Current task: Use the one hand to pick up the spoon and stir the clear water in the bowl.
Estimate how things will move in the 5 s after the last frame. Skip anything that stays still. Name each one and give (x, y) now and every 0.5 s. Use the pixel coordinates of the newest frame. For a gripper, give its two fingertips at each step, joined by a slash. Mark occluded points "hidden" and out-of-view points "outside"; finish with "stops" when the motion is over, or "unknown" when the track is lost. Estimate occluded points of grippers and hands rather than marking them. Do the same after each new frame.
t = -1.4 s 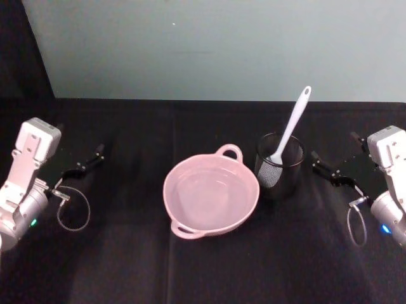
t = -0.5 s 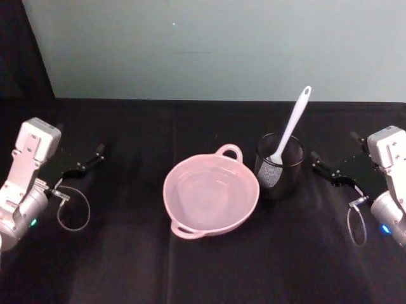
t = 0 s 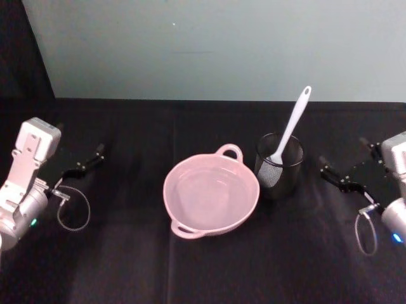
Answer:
white silicone spoon: (285, 139) (285, 139) (285, 139) (285, 139) (285, 139) (286, 138) (292, 112) (298, 79) (298, 77) (289, 82) (245, 105)
robot's right gripper: (322, 161)/(359, 142) (304, 146)/(334, 134) (285, 110)/(306, 113) (286, 96)/(307, 100) (290, 94)/(303, 96) (296, 97)/(301, 97) (301, 71)/(305, 70) (302, 29)/(307, 26) (303, 31)/(307, 28) (302, 31)/(307, 29) (249, 51)/(253, 48)

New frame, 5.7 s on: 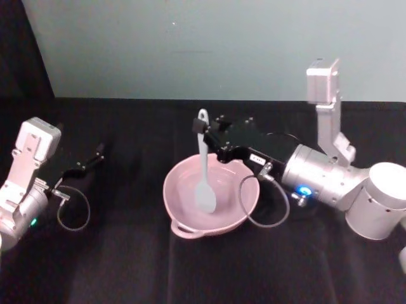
white silicone spoon: (204, 163) (189, 151) (200, 152) (218, 155) (191, 160) (202, 156) (226, 149) (197, 169) (184, 154) (220, 134) (231, 153)
robot's right gripper: (194, 125)/(197, 122) (173, 114)/(177, 111) (207, 93)/(211, 91) (218, 111)/(222, 109) (178, 124)/(182, 121) (186, 105)/(189, 103) (220, 113)/(224, 111) (187, 129)/(191, 126) (175, 111)/(178, 109) (219, 92)/(223, 90) (224, 112)/(228, 110)

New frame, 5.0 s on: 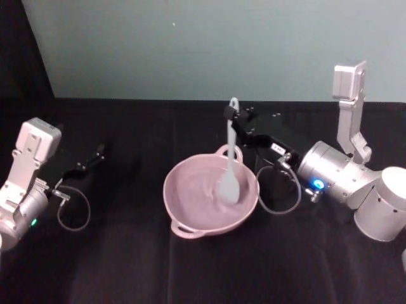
white silicone spoon: (231, 153) (188, 165) (195, 142) (235, 139) (198, 161) (191, 148) (221, 138) (219, 153) (183, 165) (190, 139) (228, 138)
robot's right gripper: (224, 112)/(228, 110) (180, 121)/(183, 119) (192, 98)/(196, 96) (231, 100)/(235, 98) (186, 128)/(189, 125) (177, 105)/(181, 103) (220, 94)/(224, 92) (215, 112)/(219, 110) (170, 123)/(174, 120) (184, 97)/(188, 95) (225, 97)/(229, 96)

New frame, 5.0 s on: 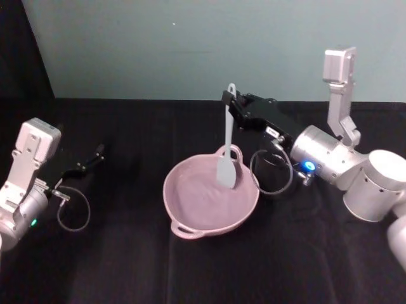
white silicone spoon: (228, 138) (212, 158) (188, 161) (200, 146) (217, 146) (214, 146) (242, 120) (296, 97) (295, 117) (288, 135) (288, 142)
robot's right gripper: (225, 97)/(229, 96) (205, 123)/(208, 121) (168, 122)/(172, 119) (194, 101)/(197, 99) (219, 105)/(222, 103) (193, 116)/(197, 114) (271, 42)/(275, 41) (321, 40)/(325, 40) (305, 75)/(309, 75) (301, 94)/(304, 94) (306, 100)/(310, 101)

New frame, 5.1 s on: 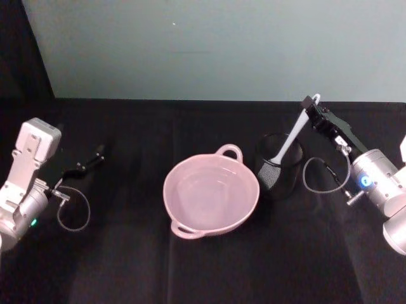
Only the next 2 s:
robot's right gripper: (305, 101)/(310, 103) (308, 104)/(323, 111) (316, 113)/(342, 120) (337, 127)/(369, 125) (311, 132)/(345, 117)

